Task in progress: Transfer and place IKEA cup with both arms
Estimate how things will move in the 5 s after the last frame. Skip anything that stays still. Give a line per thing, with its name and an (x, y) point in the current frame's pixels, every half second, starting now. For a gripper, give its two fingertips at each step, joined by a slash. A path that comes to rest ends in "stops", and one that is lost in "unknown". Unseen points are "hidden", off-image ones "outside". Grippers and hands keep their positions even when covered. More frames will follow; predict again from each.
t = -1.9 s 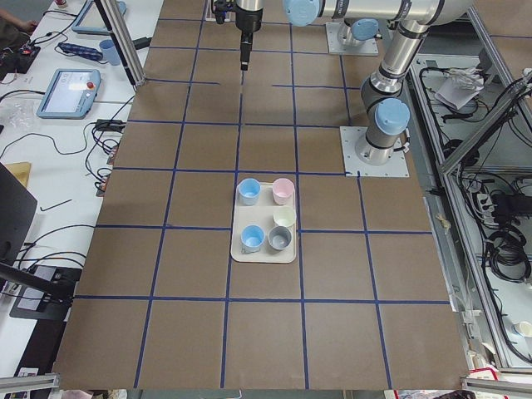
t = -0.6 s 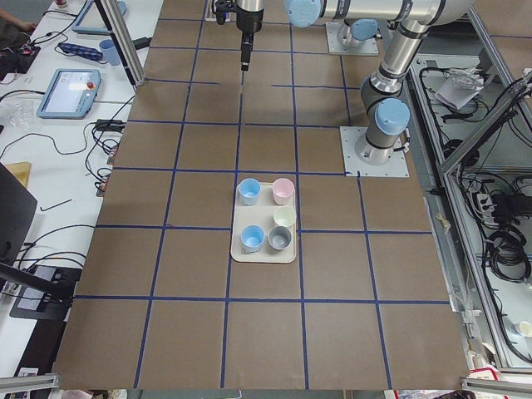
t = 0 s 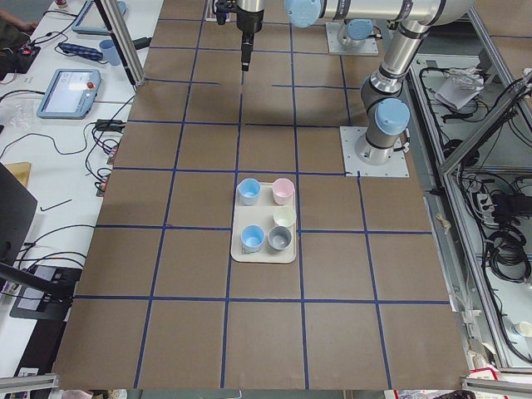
robot's left gripper: (245, 71)/(247, 55) (245, 71)/(247, 55) (245, 71)/(247, 54) (245, 71)/(247, 54) (246, 71)/(247, 55) (246, 71)/(247, 55) (246, 71)/(247, 55) (246, 71)/(247, 55) (246, 71)/(247, 54) (252, 71)/(251, 50) (260, 70)/(255, 43)
robot's right gripper: outside outside outside (233, 0)/outside (232, 1)/outside outside outside outside outside outside outside

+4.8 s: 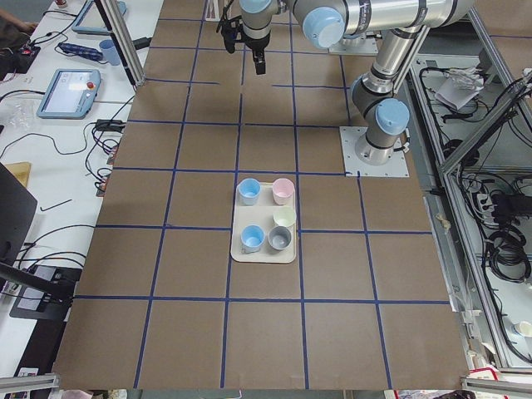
robot's left gripper: (259, 72)/(255, 47) (254, 49)/(248, 20) (243, 11)/outside outside outside (245, 1)/outside (247, 5)/outside (252, 2)/outside (250, 1)/outside outside outside

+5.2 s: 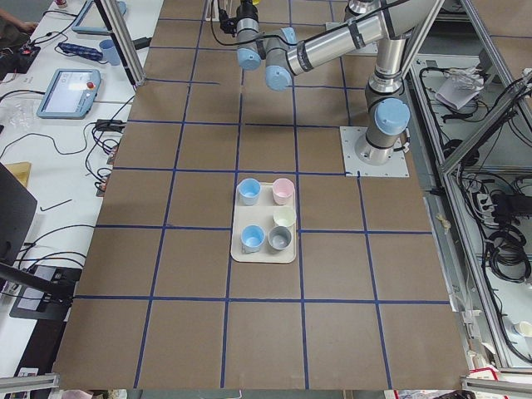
yellow plastic cup: (251, 1) hidden hidden hidden hidden hidden (235, 72) (227, 124) (228, 180) (234, 214) (237, 214)
robot's left gripper: outside outside outside outside outside (245, 10)/(245, 9) (230, 60)/(230, 59) (225, 113)/(225, 112) (229, 178)/(229, 177) (237, 205)/(237, 204) (239, 204)/(240, 203)

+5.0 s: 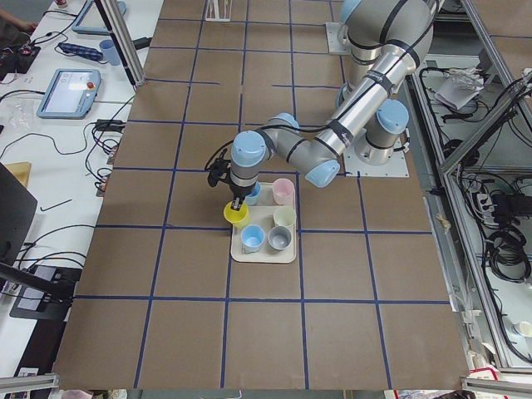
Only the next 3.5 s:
yellow plastic cup: (237, 214) (244, 213) (250, 211) stops
robot's left gripper: (239, 204)/(239, 203) (246, 202)/(246, 201) (245, 209)/(248, 199) (232, 204)/(239, 181) (218, 150)/(223, 128) (225, 98)/(227, 80) (240, 65)/(241, 48) (243, 60)/(245, 44)

